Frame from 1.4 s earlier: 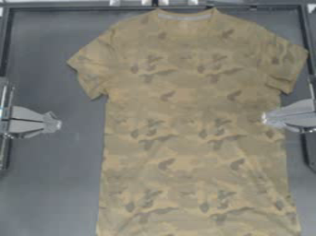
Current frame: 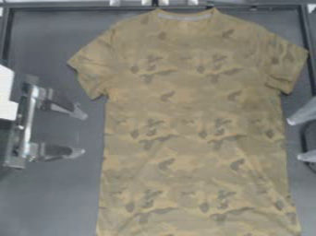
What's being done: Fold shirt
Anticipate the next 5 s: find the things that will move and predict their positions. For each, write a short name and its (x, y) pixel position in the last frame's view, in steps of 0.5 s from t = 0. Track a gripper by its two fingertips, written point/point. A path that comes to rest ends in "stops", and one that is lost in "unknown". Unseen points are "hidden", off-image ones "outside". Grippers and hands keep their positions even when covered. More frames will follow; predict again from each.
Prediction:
robot's left gripper: (84, 114)/(77, 158) (104, 135)/(102, 179) (109, 161)/(108, 204) (110, 188)/(110, 231) (114, 204)/outside (115, 214)/outside (115, 220)/outside (115, 221)/outside (116, 222)/outside (115, 225)/outside outside
robot's right gripper: (295, 157)/(284, 116) (302, 166)/(294, 127) (301, 198)/(295, 156) (302, 230)/(299, 186) outside/(295, 208) outside/(288, 221) outside/(287, 231) outside/(287, 224) outside/(281, 221) outside/(279, 218) outside

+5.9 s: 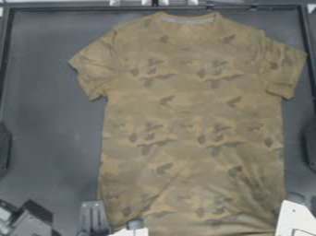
camouflage t-shirt: (191, 127) (188, 132) (186, 130) (187, 109) (187, 100) (187, 93) (187, 89) stops
robot's left gripper: outside outside (87, 234)/outside (89, 172)/(90, 174) (93, 118)/(94, 120) (99, 72)/(100, 73) (101, 52)/(103, 53) (108, 38)/(110, 39) (110, 33)/(111, 34) (112, 36)/(113, 37) (106, 23)/(130, 43)
robot's right gripper: (282, 234)/(283, 233) outside outside/(303, 234) (295, 175)/(297, 173) (295, 125)/(297, 123) (290, 80)/(292, 79) (295, 50)/(297, 49) (287, 39)/(290, 38) (279, 40)/(281, 40) (268, 46)/(270, 45) (252, 49)/(276, 40)

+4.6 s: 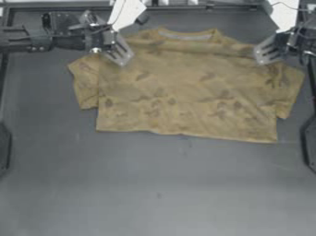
robot's left gripper: (112, 36)/(114, 37) (107, 21)/(132, 42) (106, 16)/(131, 38) (90, 40)/(117, 59) (82, 62)/(109, 78) (78, 72)/(104, 87) (75, 72)/(101, 85) (76, 75)/(101, 88) (87, 80)/(93, 83) (88, 82)/(89, 82) (89, 82)/(90, 83)
robot's right gripper: (267, 47)/(269, 46) (250, 49)/(277, 39) (255, 42)/(286, 32) (262, 57)/(294, 50) (265, 72)/(296, 68) (262, 72)/(292, 67) (259, 71)/(288, 66) (258, 71)/(287, 65) (256, 70)/(285, 64) (261, 76)/(291, 71) (272, 83)/(303, 81)

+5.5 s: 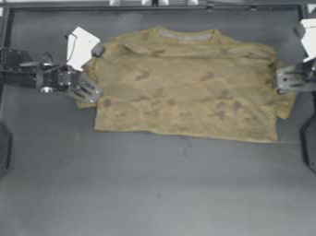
robot's left gripper: (89, 83)/(90, 83) (89, 83)/(90, 83) (92, 83)/(93, 84) (93, 83)/(94, 83) (93, 83)/(94, 84) (96, 82)/(97, 83) (115, 68)/(116, 69) (141, 70)/(142, 71) (158, 79)/(159, 80) (174, 81)/(174, 82) (169, 79)/(179, 89)
robot's right gripper: (273, 85)/(304, 83) (271, 81)/(302, 84) (274, 81)/(305, 85) (272, 84)/(303, 86) (281, 85)/(291, 86) (280, 83)/(283, 83) (266, 67)/(268, 67) (247, 66)/(248, 66) (220, 67)/(222, 67) (213, 69)/(215, 69) (206, 72)/(212, 71)

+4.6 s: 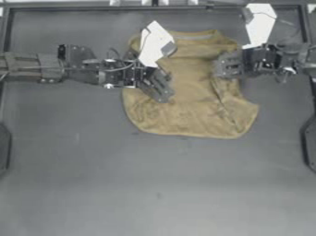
robot's left gripper: (174, 81)/(175, 82) (168, 77)/(181, 91) (169, 70)/(187, 92) (165, 54)/(183, 79) (131, 63)/(151, 87) (120, 74)/(140, 97) (121, 77)/(138, 96) (126, 82)/(143, 100) (136, 96)/(137, 97) (154, 102)/(154, 103) (168, 107)/(168, 108)
robot's right gripper: (213, 70)/(215, 70) (203, 72)/(213, 70) (194, 69)/(217, 63) (201, 59)/(225, 51) (207, 64)/(229, 55) (206, 68)/(228, 58) (205, 70)/(227, 59) (205, 69)/(227, 60) (204, 70)/(226, 60) (204, 69)/(226, 59) (208, 67)/(229, 57)

